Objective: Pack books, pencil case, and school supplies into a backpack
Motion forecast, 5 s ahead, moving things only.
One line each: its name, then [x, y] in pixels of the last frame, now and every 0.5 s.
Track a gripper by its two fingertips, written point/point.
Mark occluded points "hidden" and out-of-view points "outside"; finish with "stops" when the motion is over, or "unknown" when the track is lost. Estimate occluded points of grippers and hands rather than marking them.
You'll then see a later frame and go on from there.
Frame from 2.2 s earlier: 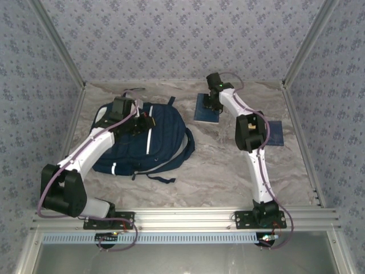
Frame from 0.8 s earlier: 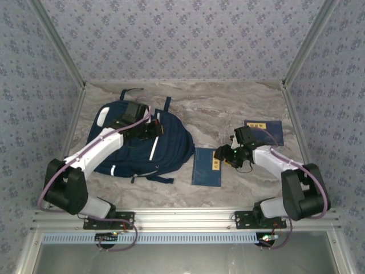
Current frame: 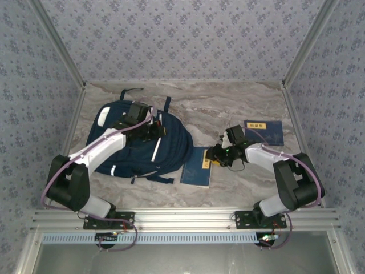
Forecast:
blue book with yellow label: [197, 167] [196, 167] [198, 161] [201, 151] [203, 140] [203, 127] [204, 119] [203, 120] [215, 133] [214, 140] [214, 145]
left gripper: [165, 131]/[163, 134] [165, 131]/[163, 134] [173, 130]/[171, 133] [190, 130]/[188, 132] [202, 127]/[201, 130] [199, 116]/[198, 119] [198, 110]/[196, 112] [194, 113]/[193, 117] [168, 119]/[166, 125] [169, 133]/[167, 135] [164, 125]/[163, 128]
right gripper: [206, 154]/[213, 163] [204, 153]/[210, 160] [207, 148]/[211, 154] [209, 138]/[212, 144] [211, 130]/[214, 137] [214, 131]/[222, 143] [212, 126]/[219, 138] [213, 123]/[216, 129] [224, 135]/[226, 139] [222, 141]/[224, 144] [222, 144]/[223, 147]

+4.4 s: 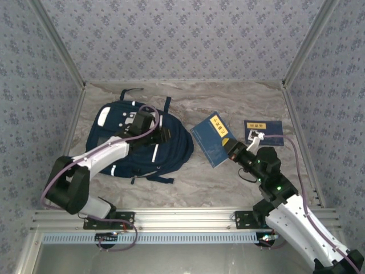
navy backpack: [140, 140] [145, 142] [153, 145] [162, 149] [161, 147] [158, 143] [150, 142] [149, 145] stops
blue book with yellow label: [214, 139] [214, 144] [206, 150] [193, 154] hidden hidden hidden hidden hidden hidden hidden
dark indigo book with yellow label: [264, 133] [264, 133] [264, 133] [264, 133] [264, 133] [264, 133] [264, 133] [264, 132] [262, 133] [243, 146] [232, 155]
left gripper: [170, 134]/[168, 137] [165, 126]/[164, 129] [166, 122]/[164, 125] [171, 121]/[169, 124] [167, 117]/[166, 120] [161, 114]/[160, 117] [156, 119]/[155, 122] [162, 121]/[159, 126] [166, 123]/[163, 128] [178, 126]/[174, 131] [197, 131]/[192, 135]
right gripper: [222, 140]/[224, 144] [222, 143]/[223, 147] [213, 146]/[214, 150] [189, 144]/[191, 147] [170, 132]/[173, 139] [182, 132]/[186, 143] [208, 134]/[212, 143] [225, 121]/[233, 129] [230, 119]/[240, 127] [216, 136]/[226, 145] [217, 145]/[226, 157]

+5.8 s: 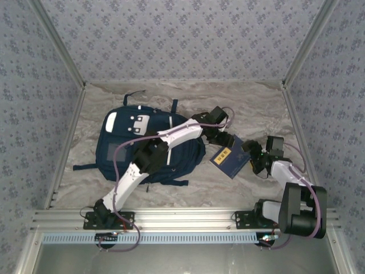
dark indigo book with yellow label: [233, 156] [234, 157] [230, 155] [221, 142] [220, 138] [225, 142] [229, 147] stops
left gripper: [233, 142]/[227, 146] [233, 143]/[229, 146] [229, 140]/[226, 143] [219, 129]/[217, 131] [207, 120]/[205, 126] [191, 123]/[188, 129] [178, 132]/[173, 135] [181, 137]/[175, 139] [185, 140]/[179, 142] [181, 142]/[178, 143] [170, 133]/[168, 136]
right gripper: [242, 146]/[251, 163] [243, 146]/[251, 163] [242, 141]/[249, 157] [234, 131]/[241, 147] [226, 132]/[230, 142] [224, 140]/[226, 144] [227, 146]/[229, 149] [228, 148]/[230, 151] [227, 149]/[229, 152] [227, 148]/[228, 152] [228, 146]/[229, 149]

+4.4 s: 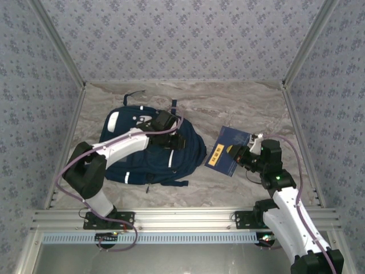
navy backpack: [149, 147] [150, 146] [155, 151] [158, 150] [160, 148] [162, 150] [165, 150] [168, 146] stops
dark indigo book with yellow label: [228, 151] [229, 148] [203, 150] [186, 147] hidden hidden hidden hidden hidden hidden hidden
left gripper: [184, 144]/[180, 144] [172, 135]/[170, 137] [160, 131]/[158, 134] [162, 126]/[160, 128] [162, 122]/[160, 124] [170, 123]/[169, 126] [187, 125]/[184, 128] [195, 120]/[190, 125] [193, 118]/[189, 123] stops
right gripper: [226, 149]/[228, 152] [227, 146]/[229, 150] [202, 147]/[204, 150] [183, 144]/[185, 148] [167, 143]/[168, 147] [190, 136]/[193, 145] [211, 144]/[217, 147] [199, 164]/[208, 159] [192, 173]/[199, 169] [190, 172]/[195, 169] [194, 170]/[197, 168]

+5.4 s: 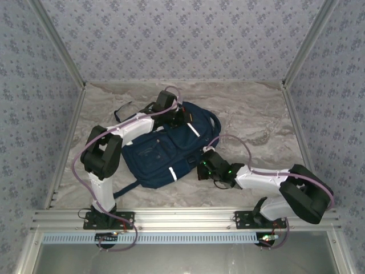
navy backpack: [168, 144] [165, 143] [158, 139] [155, 138] [155, 138] [155, 137] [156, 137] [158, 135] [170, 130] [182, 125] [191, 122]
left gripper: [191, 118]/[187, 122] [178, 128]/[173, 133] [146, 162]/[141, 167] [142, 156]/[138, 163] [140, 159]/[137, 163] [139, 158]/[136, 162] [139, 158]/[136, 161] [140, 157]/[137, 160] [148, 151]/[144, 157] [156, 146]/[152, 153] [166, 144]/[161, 153]
right gripper: [197, 168]/[200, 167] [189, 169]/[192, 168] [167, 171]/[169, 169] [162, 171]/[165, 169] [167, 170]/[170, 169] [180, 165]/[182, 164] [193, 160]/[195, 159] [202, 157]/[204, 156] [201, 161]/[203, 160] [201, 165]/[203, 163] [199, 167]/[202, 166]

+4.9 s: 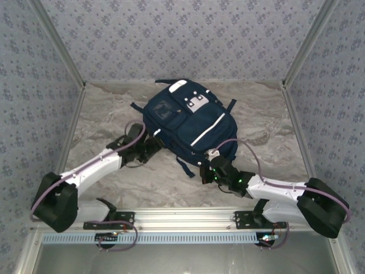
left gripper: [163, 142]/[158, 151] [174, 148]/[168, 158] [178, 149]/[174, 155] [176, 148]/[173, 152] [172, 147]/[170, 151] stops
right gripper: [200, 167]/[202, 166] [197, 168]/[199, 167] [198, 168]/[200, 167] [202, 168]/[205, 167] [204, 169]/[206, 168] [202, 169]/[206, 167] [202, 168]/[209, 164] [199, 167]/[206, 164] [193, 168]/[198, 164] [192, 166]/[195, 164] [195, 165]/[197, 163]

